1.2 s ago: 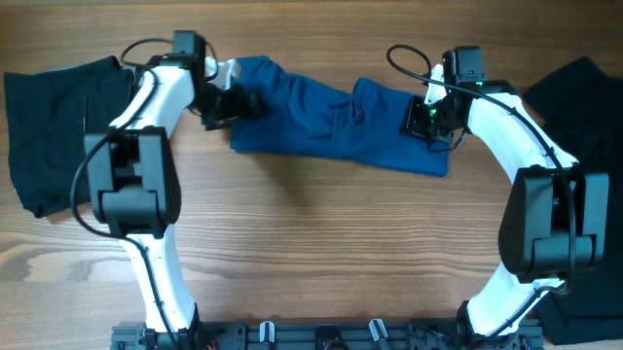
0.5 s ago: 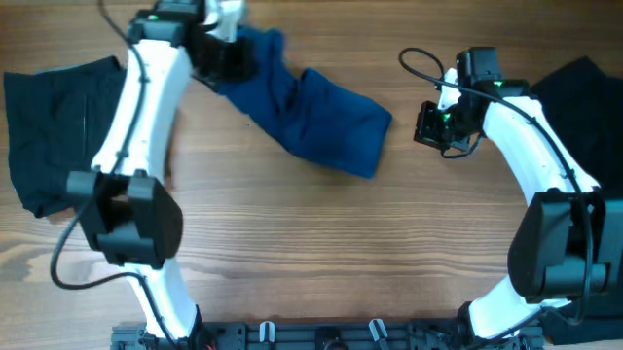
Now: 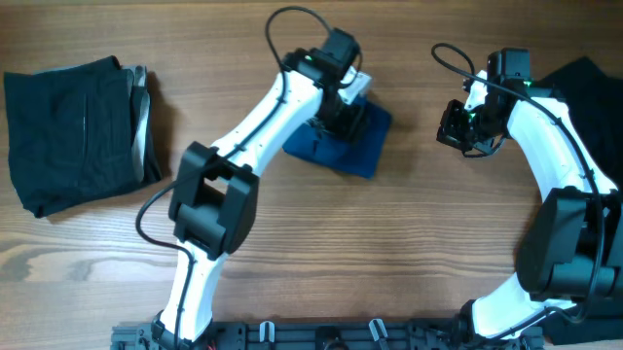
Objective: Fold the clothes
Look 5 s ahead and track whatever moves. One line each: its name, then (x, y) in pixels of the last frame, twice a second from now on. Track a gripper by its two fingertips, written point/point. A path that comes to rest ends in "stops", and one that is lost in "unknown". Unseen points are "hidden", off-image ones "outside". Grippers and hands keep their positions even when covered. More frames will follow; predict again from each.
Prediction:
blue shirt: (341, 134) (348, 137) (355, 141) (357, 140) (356, 139) (307, 128) (224, 110) (142, 92) (98, 96) (94, 99) (94, 99)
robot's left gripper: (334, 124)/(361, 136) (315, 78)/(316, 78) (382, 152)/(385, 153) (301, 136)/(305, 136) (284, 142)/(309, 139) (294, 114)/(320, 111) (293, 129)/(295, 129) (90, 71)/(91, 69) (4, 153)/(46, 121) (79, 115)/(97, 102) (18, 101)/(90, 86)
robot's right gripper: (439, 138)/(440, 138) (438, 141)/(441, 142) (438, 145)/(440, 146) (359, 141)/(359, 141) (353, 99)/(355, 99) (357, 137)/(358, 137) (399, 123)/(400, 123) (423, 95)/(425, 95) (425, 103)/(430, 105) (425, 122)/(430, 123) (481, 151)/(549, 145)

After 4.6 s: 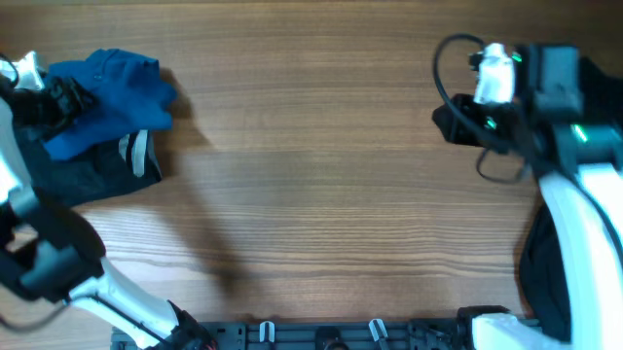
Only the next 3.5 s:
robot's left gripper: (75, 118)/(99, 101) (19, 101)/(90, 86) (19, 102)/(90, 86) (19, 102)/(90, 86) (19, 102)/(90, 86) (8, 91)/(94, 86) (168, 178)/(227, 205) (205, 182)/(252, 210)
robot's right gripper: (437, 114)/(444, 115) (479, 154)/(545, 150) (472, 188)/(547, 167) (421, 188)/(474, 171) (420, 189)/(467, 176) stops

